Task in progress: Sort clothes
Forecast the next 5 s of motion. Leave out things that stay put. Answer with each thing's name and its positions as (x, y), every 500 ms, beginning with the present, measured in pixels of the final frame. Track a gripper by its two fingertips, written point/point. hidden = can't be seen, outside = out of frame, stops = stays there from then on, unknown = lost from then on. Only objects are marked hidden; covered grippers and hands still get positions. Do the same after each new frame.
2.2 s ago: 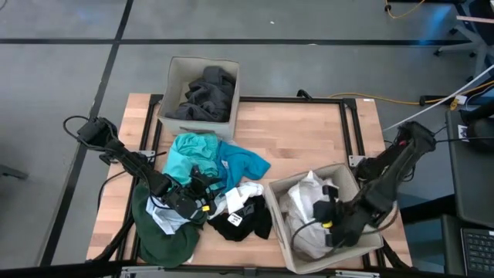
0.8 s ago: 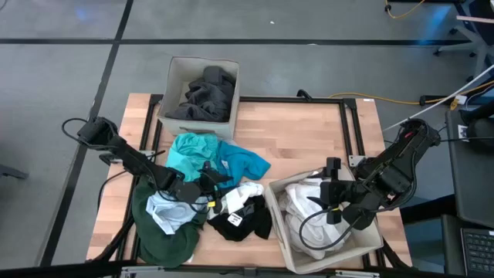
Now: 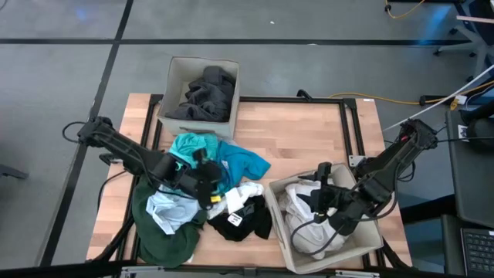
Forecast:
turquoise garment: (192, 158) (192, 159) (191, 161) (192, 161) (194, 161) (205, 161) (220, 142) (217, 107) (203, 70) (196, 57) (201, 81)
robot's left gripper: (221, 170)/(223, 179) (207, 171)/(210, 179) (199, 165)/(205, 176) (204, 173)/(207, 182) (206, 172)/(206, 173) (213, 152)/(213, 153) (213, 102)/(214, 102) (204, 36)/(205, 37) outside outside (199, 67)/(200, 68)
robot's right gripper: (297, 194)/(299, 177) (297, 193)/(298, 177) (297, 192)/(299, 176) (297, 192)/(298, 176) (296, 193)/(298, 177) (296, 192)/(298, 176) (296, 192)/(298, 177) (296, 191)/(298, 175) (301, 183)/(304, 166) (299, 176)/(304, 159) (299, 172)/(304, 156)

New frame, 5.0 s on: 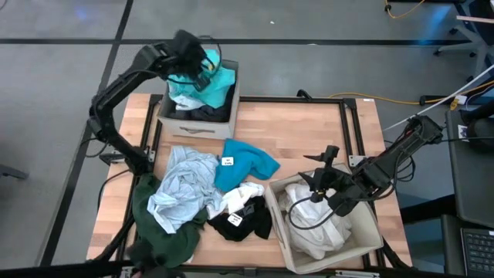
turquoise garment: (201, 81) (201, 86) (201, 91) stops
robot's left gripper: (199, 67)/(200, 68) (209, 97)/(210, 98) (210, 110)/(212, 112) (208, 94)/(214, 102) (219, 87)/(224, 98) (234, 142)/(236, 153) (245, 155)/(247, 166) (249, 152)/(252, 162) (247, 156)/(250, 164) (249, 163)/(249, 163) (253, 159)/(253, 159)

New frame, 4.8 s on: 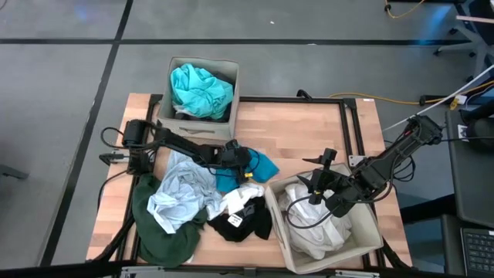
bright blue garment: (245, 168) (245, 151) (232, 121) (210, 88) (207, 92) (207, 99) stops
robot's left gripper: (250, 162)/(250, 162) (250, 145)/(250, 146) (232, 112)/(232, 113) (202, 73)/(203, 74) (207, 90)/(207, 90) (208, 95)/(210, 98) (205, 84)/(213, 93) (218, 121)/(221, 133) (231, 170)/(232, 182) (240, 192)/(240, 203) (247, 190)/(249, 201)

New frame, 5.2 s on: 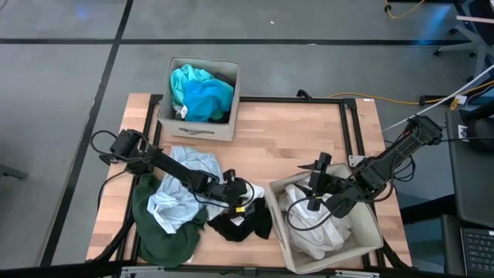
white socks: (237, 197) (239, 191) (243, 185) (244, 184) (246, 181) (263, 182) (295, 192) (308, 198) (309, 199) (313, 200) (315, 201)
robot's left gripper: (247, 193)/(248, 199) (243, 185)/(243, 185) (247, 176)/(247, 177) (248, 175)/(248, 177) (248, 174)/(248, 177) (231, 163)/(232, 173) (228, 170)/(229, 179) (229, 171)/(230, 180) (230, 172)/(231, 181) (233, 178)/(233, 187) (228, 201)/(228, 210)
robot's right gripper: (294, 184)/(298, 167) (292, 184)/(296, 167) (275, 185)/(275, 166) (255, 188)/(254, 170) (251, 176)/(251, 175) (264, 168)/(264, 168) (309, 192)/(309, 191) (326, 198)/(327, 196) (329, 201)/(333, 191) (319, 202)/(321, 186) (281, 210)/(280, 194)

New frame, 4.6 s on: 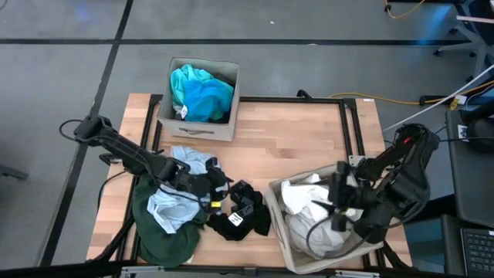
black socks: (242, 215) (242, 215) (242, 215) (242, 215) (241, 212) (240, 210) (237, 207) (243, 195) (276, 199) (306, 213) (307, 217)
robot's left gripper: (233, 183)/(234, 191) (225, 206)/(225, 215) (216, 216)/(216, 225) (212, 214)/(213, 223) stops
robot's right gripper: (312, 200)/(314, 184) (272, 214)/(270, 198) (240, 221)/(236, 206) (244, 221)/(241, 209) (247, 215)/(245, 204) (247, 208)/(246, 207) (237, 201)/(237, 200) (245, 186)/(244, 185) (286, 179)/(286, 177) (317, 203)/(317, 201) (320, 208)/(320, 206)

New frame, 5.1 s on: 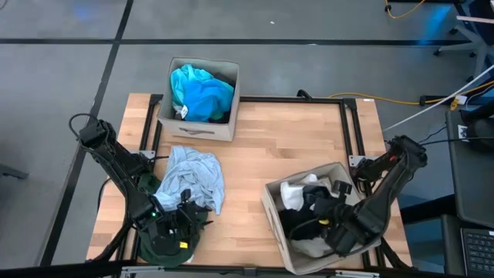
light blue shirt: (186, 188) (186, 188) (186, 188) (186, 188) (186, 188) (182, 186) (177, 182) (179, 178) (182, 180) (197, 173) (210, 143)
dark green sweater: (167, 225) (167, 225) (167, 225) (167, 225) (167, 225) (167, 224) (168, 221) (171, 218) (171, 219) (178, 218) (185, 216)
robot's left gripper: (212, 212)/(213, 221) (213, 211)/(214, 220) (213, 210)/(215, 219) (221, 188)/(223, 199) (203, 175)/(207, 186) (205, 180)/(209, 191) (189, 165)/(195, 175) (190, 163)/(196, 170) (199, 170)/(200, 170) (215, 156)/(216, 156) (211, 108)/(211, 108)
robot's right gripper: (323, 206)/(323, 205) (332, 215)/(335, 204) (303, 193)/(308, 177) (262, 176)/(265, 160) (243, 161)/(244, 146) (242, 160)/(243, 146) (243, 161)/(243, 147) stops

